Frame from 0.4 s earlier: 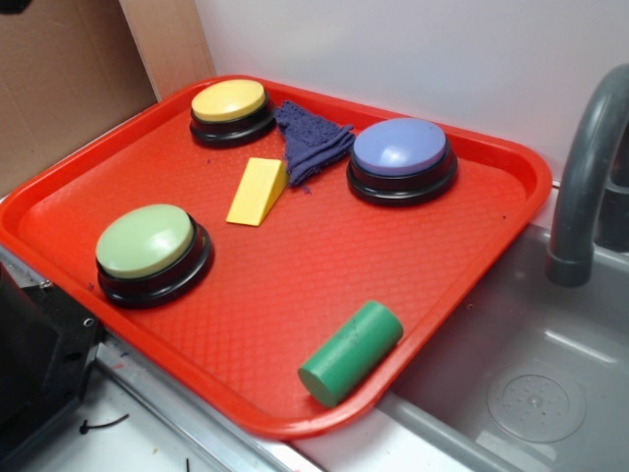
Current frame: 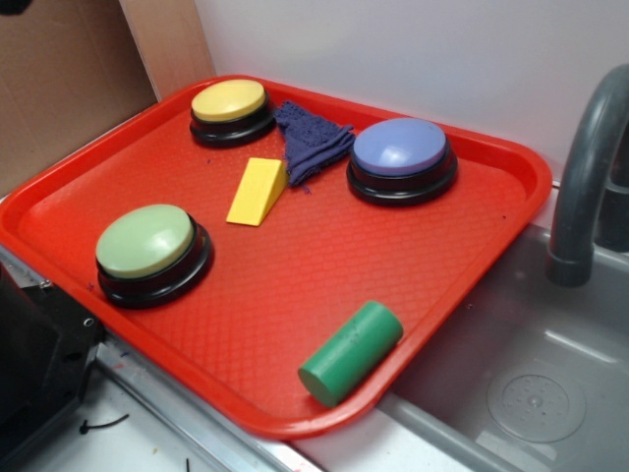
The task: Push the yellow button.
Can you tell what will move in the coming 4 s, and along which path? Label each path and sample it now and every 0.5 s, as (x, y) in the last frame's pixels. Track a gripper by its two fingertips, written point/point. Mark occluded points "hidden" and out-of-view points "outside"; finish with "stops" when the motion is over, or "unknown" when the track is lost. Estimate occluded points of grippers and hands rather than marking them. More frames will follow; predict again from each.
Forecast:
robot's right gripper: outside/(31, 14) (56, 43)/(111, 53) (140, 68)/(194, 81) (183, 68)/(232, 86) (201, 85)/(247, 103) (201, 94)/(247, 113) (175, 94)/(222, 109) (155, 69)/(204, 83) (136, 38)/(188, 51)

